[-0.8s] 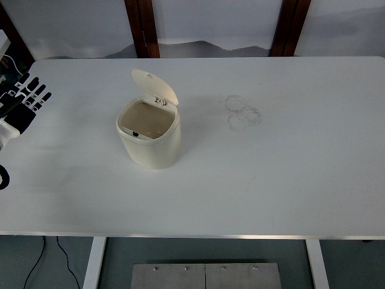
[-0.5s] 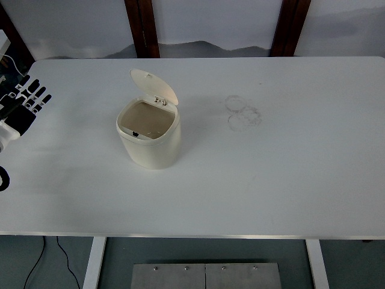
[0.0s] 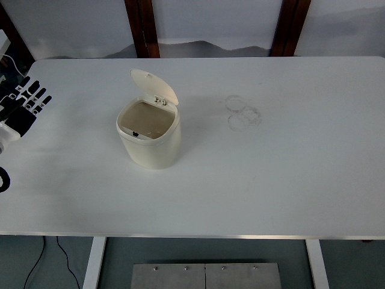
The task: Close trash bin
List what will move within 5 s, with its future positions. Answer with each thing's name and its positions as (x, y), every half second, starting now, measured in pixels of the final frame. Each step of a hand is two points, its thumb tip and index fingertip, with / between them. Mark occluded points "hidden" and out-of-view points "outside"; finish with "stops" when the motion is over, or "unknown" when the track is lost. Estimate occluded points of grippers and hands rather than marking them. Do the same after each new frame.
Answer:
cream trash bin lid: (154, 87) (154, 87) (154, 87) (154, 87) (154, 87) (154, 87) (154, 87) (154, 87) (154, 87) (151, 92) (148, 104)
black and white robot hand: (23, 99)/(29, 77) (22, 100)/(28, 78) (23, 100)/(28, 79) (16, 97)/(22, 75) (23, 78)/(30, 52) (75, 50)/(68, 20) (121, 68)/(132, 24) (125, 82)/(147, 34) (133, 94)/(159, 46) (134, 110)/(163, 64) (123, 126)/(153, 81)

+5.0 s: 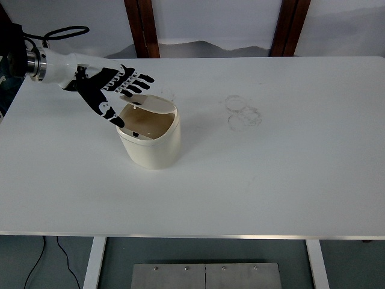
cream trash bin lid: (149, 104) (147, 115) (147, 117) stops
black and white robot hand: (123, 126)/(153, 81) (122, 140)/(152, 98) (123, 149)/(155, 106) (124, 155)/(157, 113) (123, 153)/(155, 111) (124, 119)/(146, 80) (106, 76)/(111, 45) (51, 64)/(56, 38) (9, 73)/(19, 49) (0, 90)/(6, 65) (2, 94)/(10, 73)

